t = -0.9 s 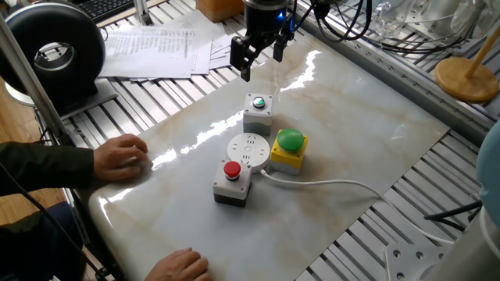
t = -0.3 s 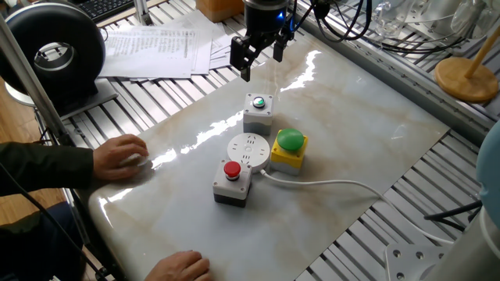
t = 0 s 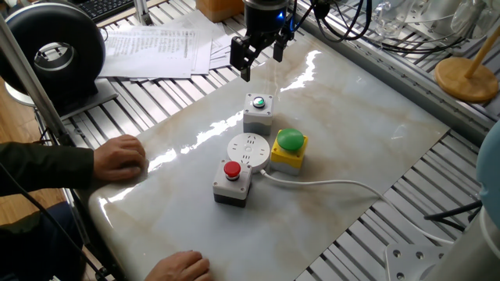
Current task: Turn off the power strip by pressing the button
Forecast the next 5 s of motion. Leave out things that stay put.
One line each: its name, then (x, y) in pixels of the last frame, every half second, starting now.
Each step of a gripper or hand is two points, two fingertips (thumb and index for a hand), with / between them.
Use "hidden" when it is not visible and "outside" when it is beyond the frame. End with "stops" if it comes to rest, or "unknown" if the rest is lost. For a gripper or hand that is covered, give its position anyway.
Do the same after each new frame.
gripper: (245, 79)/(275, 62) (255, 76)/(265, 71) (259, 70)/(259, 70) (260, 67)/(260, 67) (251, 81)/(251, 81) (247, 99)/(248, 99) (245, 116)/(246, 116) (246, 123)/(246, 123) (254, 124)/(254, 124) (262, 125)/(262, 125) (260, 129)/(260, 129)

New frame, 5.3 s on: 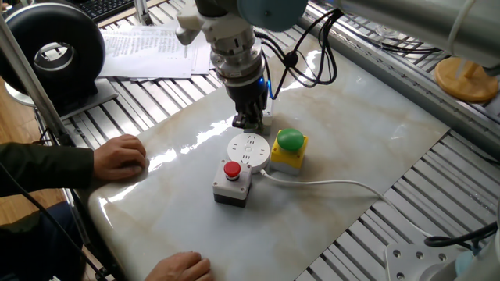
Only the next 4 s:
grey box with red button: (232, 183) (232, 183) (232, 183) (229, 181) (224, 175) stops
hand on the right: (191, 252)/(200, 255) (195, 223)/(223, 230) (202, 197)/(242, 207) (211, 187)/(244, 197) (210, 189)/(237, 194) stops
gripper: (258, 131)/(258, 131) (256, 136)/(256, 135) (252, 141)/(253, 141) (250, 144)/(251, 144) (250, 147)/(250, 147) (251, 150)/(251, 149) (250, 151)/(251, 150) (250, 139)/(250, 138) (240, 114)/(240, 114)

